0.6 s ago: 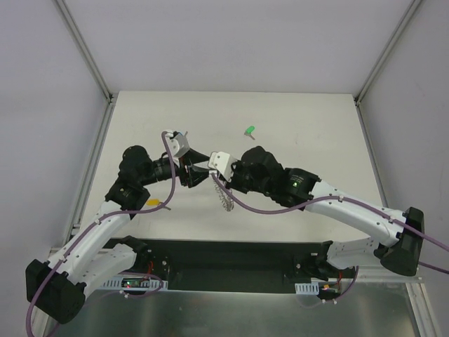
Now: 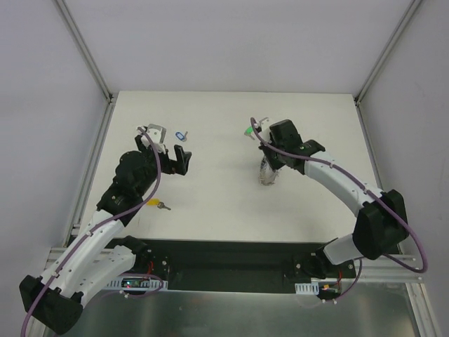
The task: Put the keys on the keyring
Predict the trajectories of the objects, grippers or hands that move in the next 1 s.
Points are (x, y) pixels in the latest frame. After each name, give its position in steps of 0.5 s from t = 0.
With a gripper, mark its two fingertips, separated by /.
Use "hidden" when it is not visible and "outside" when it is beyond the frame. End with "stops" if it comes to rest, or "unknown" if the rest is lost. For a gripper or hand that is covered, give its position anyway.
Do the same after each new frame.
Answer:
metal keyring disc: (268, 169) (288, 209) (288, 209)
robot's left gripper: (165, 144)/(191, 151) (137, 155)/(165, 154) (106, 150)/(138, 145)
robot's right gripper: (270, 162)/(270, 162) (278, 187)/(288, 186) (299, 145)/(326, 150)

